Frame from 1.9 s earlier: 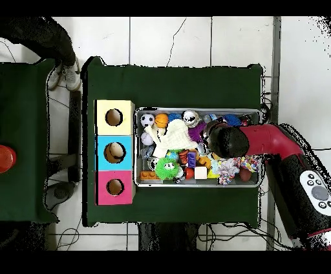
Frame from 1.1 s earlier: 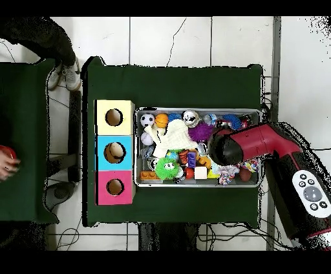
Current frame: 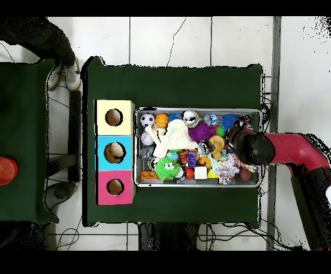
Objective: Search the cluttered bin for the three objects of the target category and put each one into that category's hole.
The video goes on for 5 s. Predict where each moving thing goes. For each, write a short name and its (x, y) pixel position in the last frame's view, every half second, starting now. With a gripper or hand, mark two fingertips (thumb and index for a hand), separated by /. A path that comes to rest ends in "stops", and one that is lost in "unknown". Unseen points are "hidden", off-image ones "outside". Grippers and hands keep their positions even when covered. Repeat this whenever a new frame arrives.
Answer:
human hand: outside outside outside (1, 146)/(3, 155) (10, 140)/(19, 149) outside outside outside (0, 121)/(6, 128) (1, 103)/(10, 111) (1, 93)/(4, 102)
gripper: (232, 135)/(237, 125) (240, 139)/(249, 133) (248, 150)/(258, 146) (247, 164)/(257, 161) (232, 171)/(242, 168) (217, 172)/(227, 169) (220, 176)/(229, 173) (241, 184)/(251, 183) (246, 185)/(256, 184) (237, 175)/(247, 173) (223, 159)/(233, 155)

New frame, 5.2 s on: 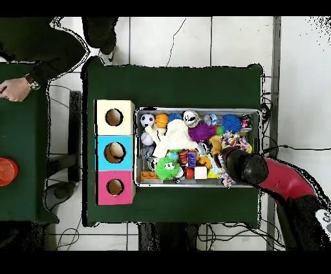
tan animal toy: (217, 147) (217, 147) (218, 146) (218, 146) (218, 146) (221, 146) (228, 149) (239, 153) (238, 159) (224, 171) (213, 182)
light blue cloth: (218, 165) (218, 165) (218, 165) (218, 165) (218, 165) (217, 163) (215, 160) (213, 157) stops
gripper: (220, 154)/(229, 150) (216, 151)/(225, 147) (215, 153)/(224, 149) (217, 152)/(222, 150) (220, 151)/(220, 151) (220, 151)/(220, 151) (234, 150)/(234, 150) (244, 156)/(244, 156) (242, 160)/(242, 160) (229, 173)/(229, 173) (219, 183)/(219, 183)

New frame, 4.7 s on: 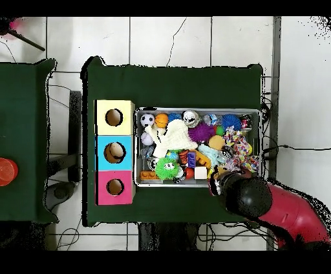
tan animal toy: (218, 176) (210, 186) (201, 194) (186, 198) (169, 198) (160, 196) (151, 195) (141, 194) (132, 188) (130, 185) (132, 183)
gripper: (222, 179)/(222, 179) (214, 191)/(214, 191) (205, 199)/(205, 199) (185, 203)/(185, 203) (169, 202)/(169, 202) (161, 199)/(161, 199) (152, 198)/(152, 198) (141, 198)/(141, 198) (132, 190)/(132, 190) (130, 186)/(130, 186) (133, 185)/(133, 185)

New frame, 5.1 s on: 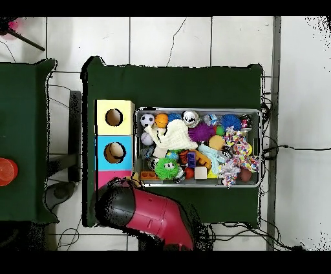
tan animal toy: (132, 182) (127, 182) (119, 181) (120, 180) (130, 174) (129, 174) hidden hidden hidden hidden (113, 184)
gripper: (133, 185)/(133, 185) (128, 184)/(128, 184) (119, 182)/(119, 182) (119, 182)/(119, 182) (134, 172)/(134, 172) (134, 171)/(134, 171) (127, 176)/(127, 176) (119, 190)/(119, 190) (120, 187)/(120, 187) (122, 183)/(122, 183) (114, 183)/(114, 183)

